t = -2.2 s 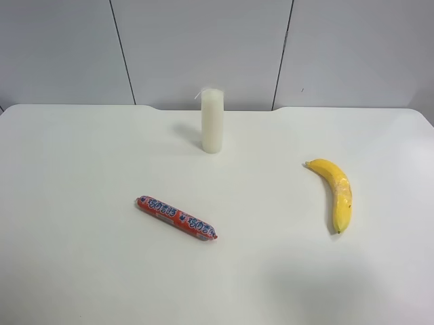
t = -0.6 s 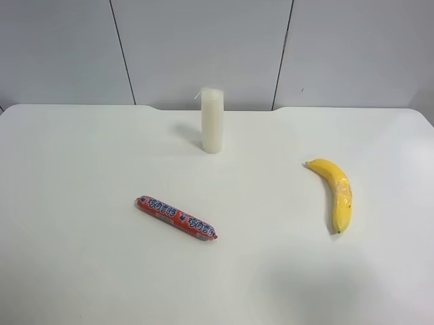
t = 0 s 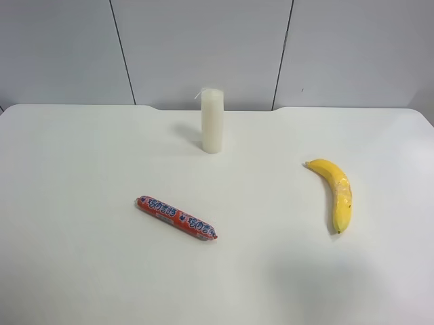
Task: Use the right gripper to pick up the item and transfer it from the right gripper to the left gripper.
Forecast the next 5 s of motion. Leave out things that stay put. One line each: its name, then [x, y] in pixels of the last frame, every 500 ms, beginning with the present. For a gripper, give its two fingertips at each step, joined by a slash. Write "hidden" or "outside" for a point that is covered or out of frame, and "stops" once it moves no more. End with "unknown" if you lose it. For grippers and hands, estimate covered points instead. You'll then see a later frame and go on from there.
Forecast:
yellow banana: [337, 190] [337, 190] [337, 190] [337, 190] [337, 190] [337, 190] [337, 190] [337, 190] [334, 191] [331, 190] [334, 179]
right gripper: outside [427, 244]/[433, 244] [407, 243]/[433, 242] [383, 203]/[433, 201] [352, 192]/[416, 189] [329, 205]/[385, 201] [323, 218]/[375, 213] [326, 220]/[367, 216] [334, 219]/[361, 216] [340, 217]/[361, 214] [345, 208]/[366, 204]

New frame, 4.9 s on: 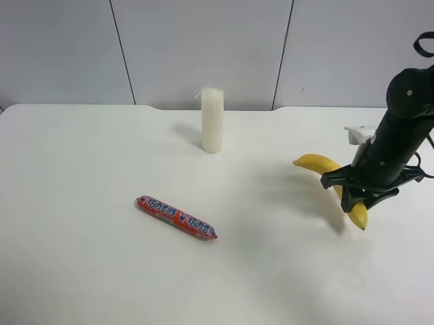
yellow banana: [336, 183] [324, 165] [277, 155] [240, 150] [230, 157] [226, 158] [224, 158] [220, 155] stops
left gripper: outside outside outside outside outside [24, 243]/[5, 157] [108, 210]/[78, 139] [151, 190]/[124, 125] [180, 179]/[151, 115] [193, 167]/[167, 118] [189, 160]/[175, 136]
right gripper: [346, 212]/[368, 209] [339, 197]/[361, 191] [302, 190]/[325, 180] [274, 188]/[298, 174] [270, 195]/[293, 180] [265, 197]/[290, 182] [263, 196]/[288, 181] [258, 194]/[282, 180] [252, 192]/[276, 179] stops

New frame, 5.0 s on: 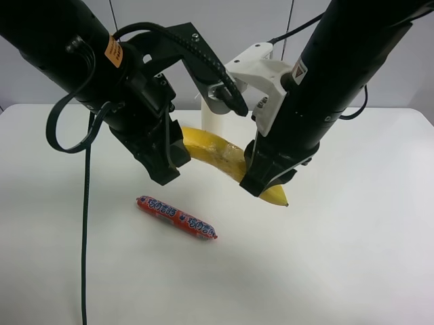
yellow banana: [218, 156] [220, 157] [220, 157] [220, 157] [220, 157] [220, 157] [220, 157] [220, 156] [223, 154] [187, 138] [126, 114]
left gripper: [189, 159]/[176, 137] [191, 159]/[176, 138] [191, 159]/[176, 138] [190, 159]/[176, 138] [190, 159]/[176, 138] [191, 159]/[176, 138] [191, 159]/[177, 138] [191, 159]/[177, 138] [193, 157]/[179, 136] [160, 145]/[149, 125] [103, 127]/[99, 110]
right gripper: [251, 194]/[275, 180] [238, 207]/[279, 185] [246, 200]/[290, 176] [297, 200]/[336, 146] [362, 235]/[387, 176] [431, 302]/[433, 271] [431, 289]/[433, 269] [432, 277]/[433, 268] outside outside outside

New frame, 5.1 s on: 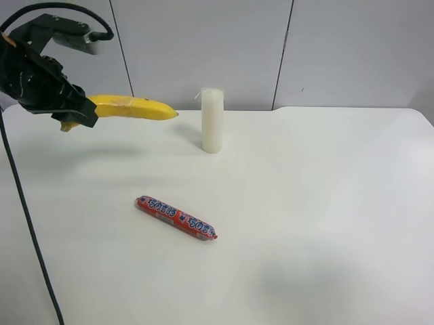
yellow banana: [116, 110] [88, 136] [91, 161] [87, 168] [84, 174] stops
left gripper: [94, 125]/[91, 107] [67, 153]/[70, 136] [72, 177]/[81, 160] [79, 176]/[83, 155] [87, 175]/[84, 150] [68, 156]/[57, 130] [50, 140]/[33, 112] outside outside outside outside

